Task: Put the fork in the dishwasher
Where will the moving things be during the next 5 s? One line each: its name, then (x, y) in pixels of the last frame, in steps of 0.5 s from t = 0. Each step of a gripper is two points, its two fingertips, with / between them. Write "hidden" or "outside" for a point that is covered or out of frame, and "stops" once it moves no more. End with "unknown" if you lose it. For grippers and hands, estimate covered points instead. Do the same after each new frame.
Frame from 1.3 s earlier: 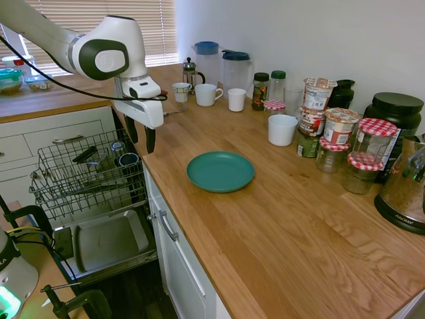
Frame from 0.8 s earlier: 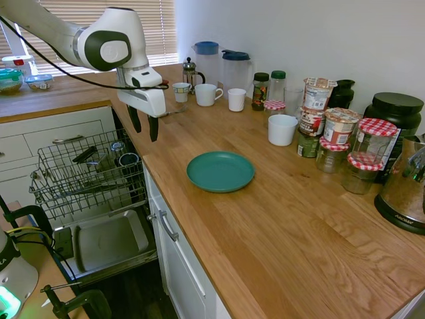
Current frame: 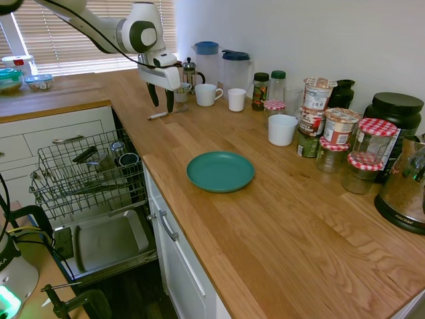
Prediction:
metal fork with a light handle: (167, 113) (167, 113) (167, 113) (167, 113) (167, 113) (169, 113) (168, 110) (161, 105) (133, 112) (104, 119) (91, 133)
robot gripper: (157, 106)/(170, 112) (162, 107)/(173, 113) (164, 111)/(174, 118) (163, 112)/(172, 119) (164, 112)/(171, 118) (167, 113)/(171, 116) (168, 110)/(171, 112) (162, 105)/(164, 106) (134, 112)/(136, 113) (105, 119)/(107, 121) (92, 133)/(94, 135)

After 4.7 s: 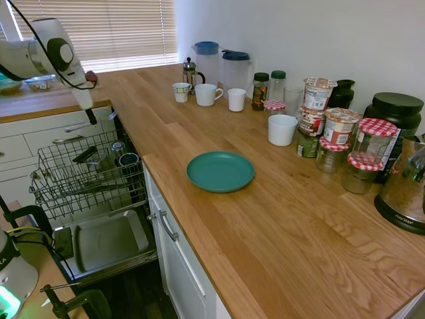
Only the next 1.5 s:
metal fork with a light handle: (91, 123) (91, 143) (90, 162) (90, 178)
robot gripper: (92, 123)/(94, 124) (91, 143)/(93, 144) (90, 162)/(92, 164) (89, 178)/(91, 180)

